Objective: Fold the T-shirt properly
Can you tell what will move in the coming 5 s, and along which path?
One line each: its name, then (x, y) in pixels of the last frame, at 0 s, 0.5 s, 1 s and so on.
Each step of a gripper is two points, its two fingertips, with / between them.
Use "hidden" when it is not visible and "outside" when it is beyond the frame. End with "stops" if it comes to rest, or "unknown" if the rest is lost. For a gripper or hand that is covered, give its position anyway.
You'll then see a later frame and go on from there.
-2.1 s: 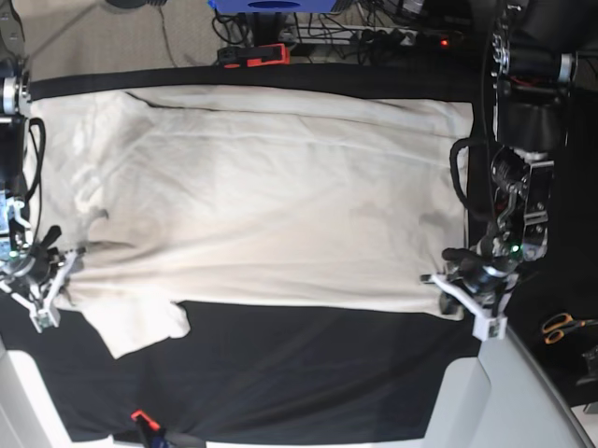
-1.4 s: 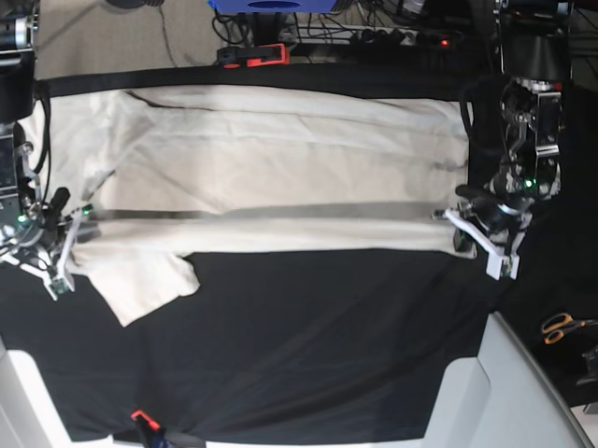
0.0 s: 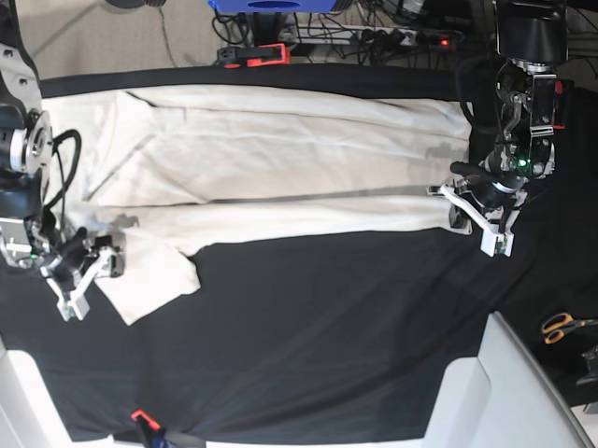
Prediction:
white T-shirt: (238, 172) (238, 175) (238, 179) (238, 183) (239, 188) (239, 192) (239, 190) (238, 178) (238, 168) stops
robot's left gripper: (456, 225)/(455, 225) (456, 225)/(455, 225) (456, 229)/(455, 229) (459, 249)/(458, 249) (460, 254)/(459, 254) (463, 271)/(462, 271) (461, 274)/(459, 274) (454, 242)/(453, 242) (434, 203)/(433, 203) (446, 202)/(445, 202) (451, 214)/(450, 214)
robot's right gripper: (121, 278)/(100, 280) (106, 277)/(104, 277) (103, 286)/(102, 287) (87, 309)/(86, 310) (87, 331)/(86, 332) (90, 327)/(89, 328) (95, 317)/(94, 318) (88, 271)/(87, 272) (79, 221)/(78, 222) (99, 196)/(98, 196) (94, 196)/(93, 197)

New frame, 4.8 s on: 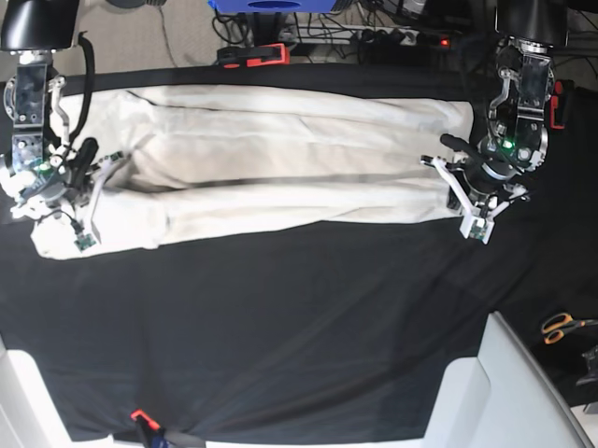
robot's left gripper: (453, 206)/(452, 206) (449, 203)/(448, 203) (452, 196)/(451, 196) (453, 189)/(452, 189) (456, 212)/(455, 212) (459, 216)/(458, 216) (459, 213)/(457, 213) (469, 221)/(454, 214) (479, 240)/(459, 231) (442, 235)/(441, 235) (455, 165)/(455, 164)
robot's right gripper: (89, 203)/(88, 203) (101, 189)/(100, 189) (103, 173)/(102, 173) (115, 161)/(114, 162) (114, 152)/(113, 153) (111, 161)/(110, 162) (114, 151)/(97, 157) (94, 170)/(66, 174) (92, 193)/(63, 197) (146, 207)/(144, 208) (120, 194)/(119, 194)

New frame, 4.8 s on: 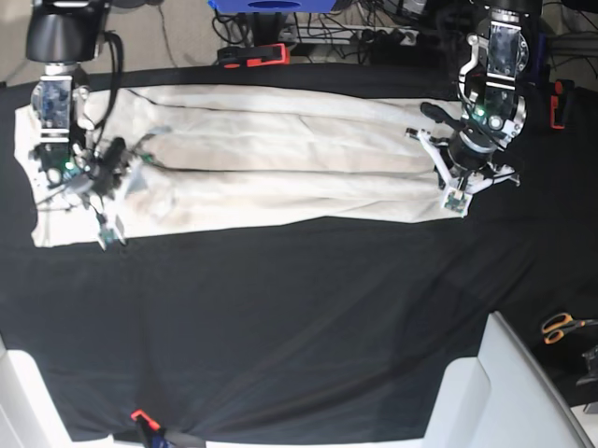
white T-shirt: (238, 161) (235, 161) (233, 161) (233, 163) (233, 161) (233, 161) (233, 161) (233, 161) (235, 162) (239, 162) (259, 163)
robot's left gripper: (445, 189)/(445, 189) (456, 152)/(456, 152) (468, 162)/(468, 162) (487, 207)/(487, 207) (498, 209)/(480, 206) (503, 202)/(485, 199) (489, 199)/(444, 197) (462, 180)/(426, 188) (437, 175)/(413, 181) (444, 177)/(442, 177) (509, 193)/(506, 193)
robot's right gripper: (125, 200)/(124, 200) (100, 202)/(99, 202) (90, 189)/(89, 189) (76, 229)/(75, 229) (89, 191)/(88, 191) (115, 160)/(77, 167) (117, 180)/(67, 190) (119, 178)/(69, 188) (120, 178)/(69, 188) (119, 176)/(69, 187) (119, 173)/(69, 183)

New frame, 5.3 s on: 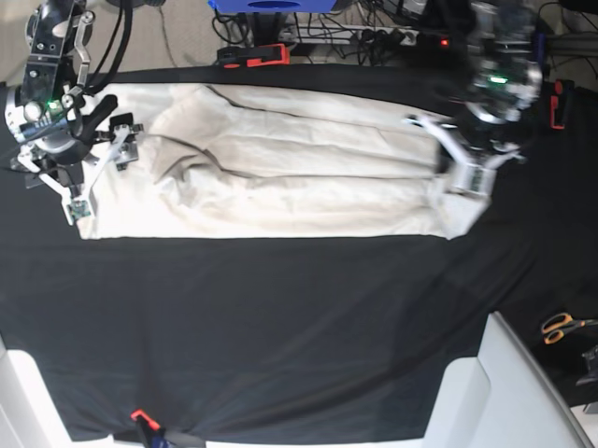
white T-shirt: (271, 163) (249, 162) (236, 161) (233, 161) stops
robot's left gripper: (446, 184)/(442, 183) (335, 185)/(332, 183) (278, 176)/(274, 174) (270, 182)/(266, 179) (260, 193)/(220, 157) (229, 217)/(191, 177) (369, 147)/(368, 147) (355, 126)/(355, 126) (351, 134)/(351, 134) (353, 139)/(353, 138) (355, 133)/(355, 133)
robot's right gripper: (121, 173)/(71, 183) (124, 173)/(73, 183) (124, 173)/(74, 183) (124, 173)/(73, 183) (124, 173)/(73, 183) (124, 173)/(73, 183) (190, 215)/(141, 244) (232, 195)/(191, 227) (235, 203)/(211, 221) (236, 206)/(222, 217) (227, 214)/(226, 215)

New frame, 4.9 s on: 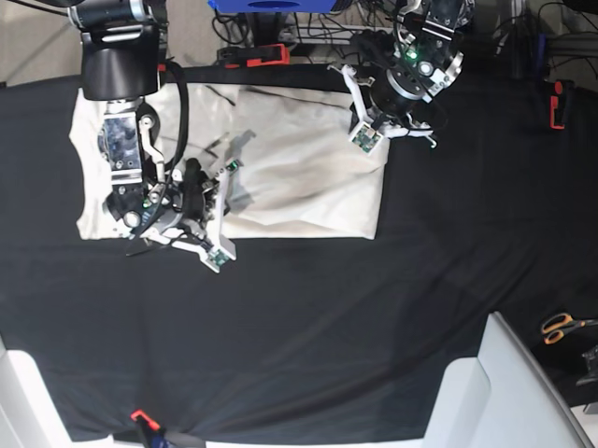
robot's left gripper: (354, 133)/(354, 133) (355, 132)/(354, 132) (355, 132)/(355, 132) (354, 132)/(354, 132) (355, 130)/(355, 130) (356, 128)/(355, 128) (355, 129)/(355, 129) (360, 130)/(360, 130) (360, 129)/(360, 129) (361, 129)/(361, 129) (363, 179)/(363, 179)
robot's right gripper: (227, 213)/(227, 213) (197, 223)/(196, 224) (237, 223)/(214, 238) (248, 209)/(224, 222) (231, 213)/(230, 214) (221, 220)/(207, 228) (225, 208)/(203, 217) (238, 204)/(218, 212) (227, 217)/(224, 218) (202, 228)/(200, 228) (230, 188)/(228, 190)

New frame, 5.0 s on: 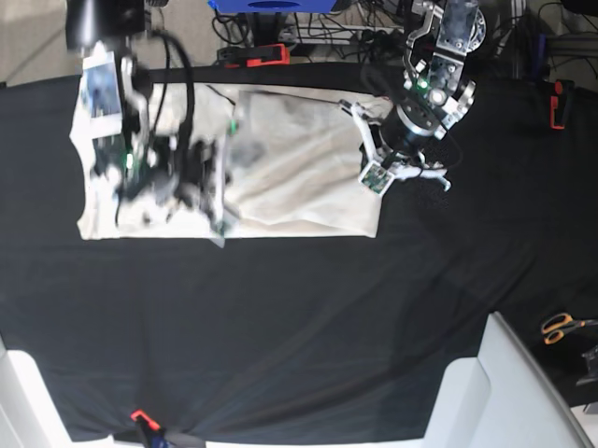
white T-shirt: (231, 161) (231, 161) (231, 161) (231, 161) (233, 161) (228, 161) (207, 167) (237, 167) (249, 168) (259, 169) (264, 170)
robot's left gripper: (363, 179)/(363, 179) (371, 194)/(371, 194) (436, 147)/(436, 146) (460, 103)/(459, 103) (456, 107)/(456, 107) stops
robot's right gripper: (230, 188)/(228, 190) (238, 143)/(236, 145) (129, 175)/(103, 179) (75, 179)/(49, 162) (137, 175)/(110, 167) (129, 161)/(126, 160) (107, 190)/(104, 189) (216, 180)/(212, 180) (246, 185)/(241, 185) (265, 182)/(261, 183) (284, 175)/(281, 177)

